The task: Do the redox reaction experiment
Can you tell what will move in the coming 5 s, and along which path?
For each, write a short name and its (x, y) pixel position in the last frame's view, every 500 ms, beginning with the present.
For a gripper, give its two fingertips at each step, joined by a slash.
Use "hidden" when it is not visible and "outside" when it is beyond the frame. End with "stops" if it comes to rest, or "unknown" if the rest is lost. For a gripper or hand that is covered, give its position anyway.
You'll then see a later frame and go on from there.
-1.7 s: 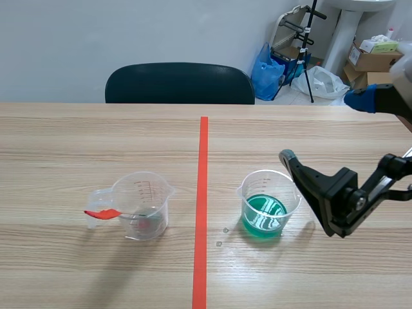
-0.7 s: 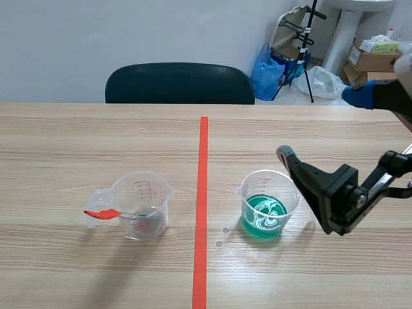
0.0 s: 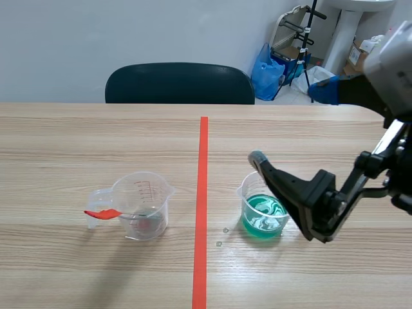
metal strip with red clip: (126, 218) (126, 218) (126, 218) (126, 218) (129, 213) (133, 201) (135, 193) (135, 186) (122, 155) (122, 126) (124, 109)
robot's right gripper: (256, 153)/(310, 91) (182, 210)/(217, 134) (125, 255)/(155, 172) (92, 227)/(127, 150) (102, 199)/(122, 157) (120, 169)/(120, 168) (120, 169)/(120, 168) (121, 155)/(122, 155) (101, 95)/(102, 94) (94, 65)/(95, 65) (100, 38)/(101, 37)

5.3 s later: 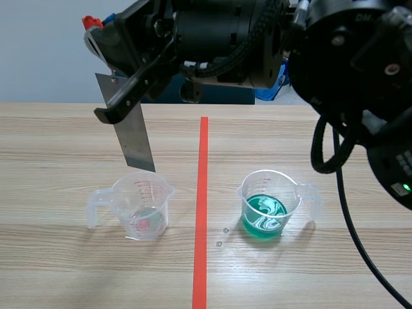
metal strip with red clip: (121, 108) (120, 109) (120, 109) (120, 109) (120, 109) (120, 109) (123, 111) (128, 114) (134, 118) (183, 118) (243, 118)
robot's right gripper: (98, 34)/(99, 33) (98, 34)/(99, 33) (98, 34)/(99, 33) (98, 34)/(99, 33) (98, 34)/(99, 33) (98, 34)/(99, 33) (98, 34)/(99, 33) (98, 34)/(99, 33) (106, 39)/(107, 39) (191, 43)/(192, 42) (258, 37)/(259, 36)

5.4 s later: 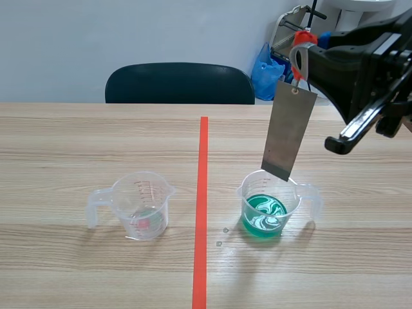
metal strip with red clip: (290, 117) (289, 122) (287, 127) (287, 127) (288, 127) stops
robot's right gripper: (302, 49)/(303, 48) (302, 57)/(303, 57) (302, 58)/(303, 58) (302, 59)/(303, 59) (302, 59)/(303, 59) (302, 59)/(303, 59) (302, 60)/(303, 59) stops

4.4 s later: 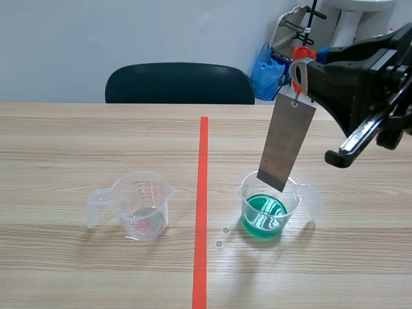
robot's left gripper: outside outside outside (85, 187)/(85, 187) (206, 172)/(206, 172) (240, 158)/(240, 158) (243, 148)/(243, 148) (243, 149)/(243, 149) (165, 150)/(165, 150) outside outside

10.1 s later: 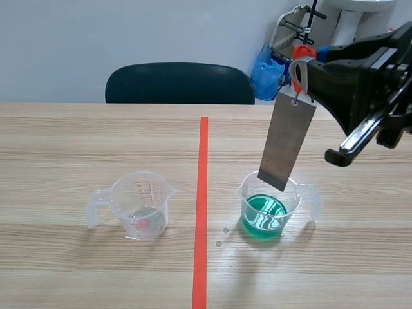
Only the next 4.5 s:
metal strip with red clip: (288, 129) (283, 146) (278, 162) (272, 179) (273, 188) stops
robot's right gripper: (302, 62)/(303, 61) (297, 78)/(298, 77) (288, 115)/(289, 114) (282, 135)/(283, 134) (282, 147)/(283, 147) stops

